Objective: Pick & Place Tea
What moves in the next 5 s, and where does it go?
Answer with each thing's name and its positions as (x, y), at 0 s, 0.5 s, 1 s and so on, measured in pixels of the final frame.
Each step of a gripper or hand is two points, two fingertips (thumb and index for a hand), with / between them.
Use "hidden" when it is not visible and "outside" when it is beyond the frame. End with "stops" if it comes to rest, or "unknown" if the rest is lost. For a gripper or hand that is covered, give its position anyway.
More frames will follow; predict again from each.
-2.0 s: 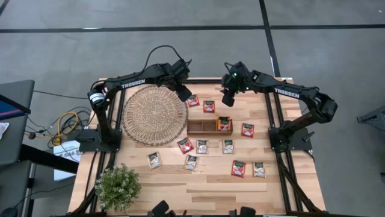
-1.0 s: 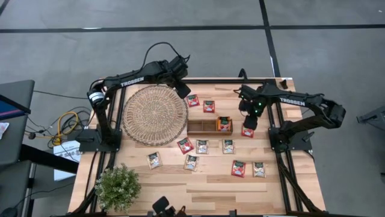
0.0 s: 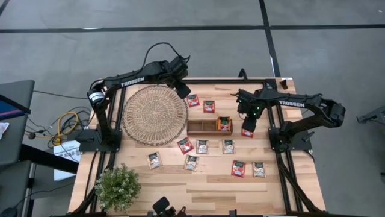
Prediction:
red tea packet: (247, 130) (247, 130) (247, 130) (247, 130) (247, 130) (247, 130) (247, 130) (248, 128) (248, 119) (247, 110) (224, 109)
robot's left gripper: (180, 83)/(183, 87) (188, 88)/(191, 91) (195, 93)/(197, 97) (178, 98)/(181, 102) (171, 99)/(173, 103) stops
robot's right gripper: (247, 123)/(249, 119) (248, 123)/(250, 120) (248, 123)/(250, 120) (248, 124)/(249, 120) (249, 129)/(250, 126) (247, 124)/(249, 121) (250, 128)/(252, 125) (249, 125)/(250, 124) (252, 121)/(252, 121) (251, 112)/(251, 112) (225, 108)/(225, 108)

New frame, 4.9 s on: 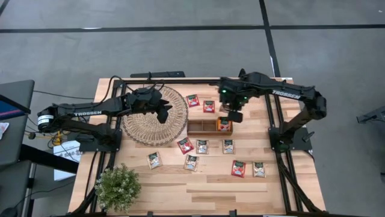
red tea packet: (227, 108) (211, 116) (209, 118) (209, 121) stops
robot's right gripper: (230, 107)/(230, 107) (215, 116)/(215, 116) (212, 117)/(212, 117) (212, 118)/(212, 118) (212, 118)/(212, 118) (212, 118)/(212, 117) (214, 116)/(214, 113) (233, 131)/(232, 128) (242, 151)/(241, 147) (238, 160)/(237, 156) (237, 165)/(237, 161)

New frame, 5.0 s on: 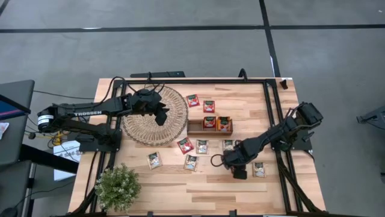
red tea packet: (238, 169) (237, 167) (237, 166) (237, 166) (236, 166) (239, 165) (231, 153) (216, 131) hidden hidden hidden
robot's right gripper: (237, 165)/(237, 161) (239, 164)/(239, 161) (239, 164)/(240, 160) (238, 164)/(239, 161) (238, 163)/(238, 163) (242, 161)/(242, 161) (235, 150)/(235, 150) (217, 120)/(217, 120) (210, 114)/(210, 114) stops

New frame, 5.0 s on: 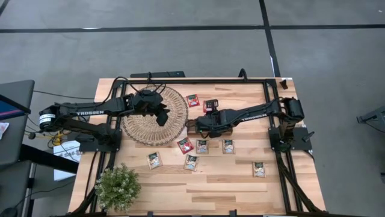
hand on the right: outside outside outside outside outside outside outside (231, 200)/(227, 193) (231, 203)/(229, 198) (227, 216)/(226, 212) outside
robot's right gripper: (209, 114)/(209, 114) (209, 115)/(209, 115) (210, 114)/(210, 109) (206, 101)/(205, 97) (210, 99)/(209, 95) (211, 104)/(210, 100) (208, 100)/(208, 97) (214, 90)/(213, 87) (214, 94)/(213, 93) (212, 105)/(212, 104) (205, 103)/(205, 103)

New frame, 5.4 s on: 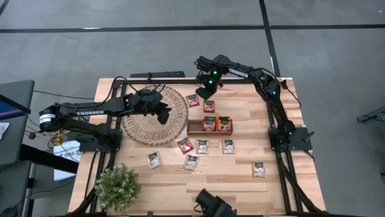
robot's right gripper: (205, 100)/(205, 100) (204, 96)/(204, 96) (207, 101)/(207, 101) (208, 102)/(208, 102) (208, 103)/(208, 103) (211, 101)/(211, 101) (220, 98)/(220, 98) (217, 98)/(217, 98) (211, 99)/(211, 99) (214, 103)/(214, 103) (214, 102)/(214, 102)

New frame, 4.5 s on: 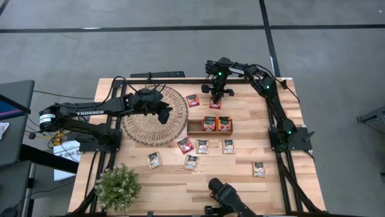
red tea packet: (215, 103) (215, 102) (227, 100) (235, 99) (236, 99) (236, 99) (237, 100) (238, 100) (240, 100) (241, 96) (232, 87)
hand on the right: outside outside (231, 213)/(236, 207) (240, 215)/(244, 209) (250, 215)/(249, 210) outside outside outside outside outside (252, 213)/(250, 209)
robot's right gripper: (214, 103)/(214, 103) (214, 102)/(214, 102) (226, 99)/(226, 99) (235, 97)/(235, 97) (239, 86)/(239, 86) (240, 95)/(247, 92) (240, 98)/(246, 96) (242, 100)/(244, 99) (244, 99)/(244, 99) (245, 94)/(245, 94) (235, 84)/(235, 84)

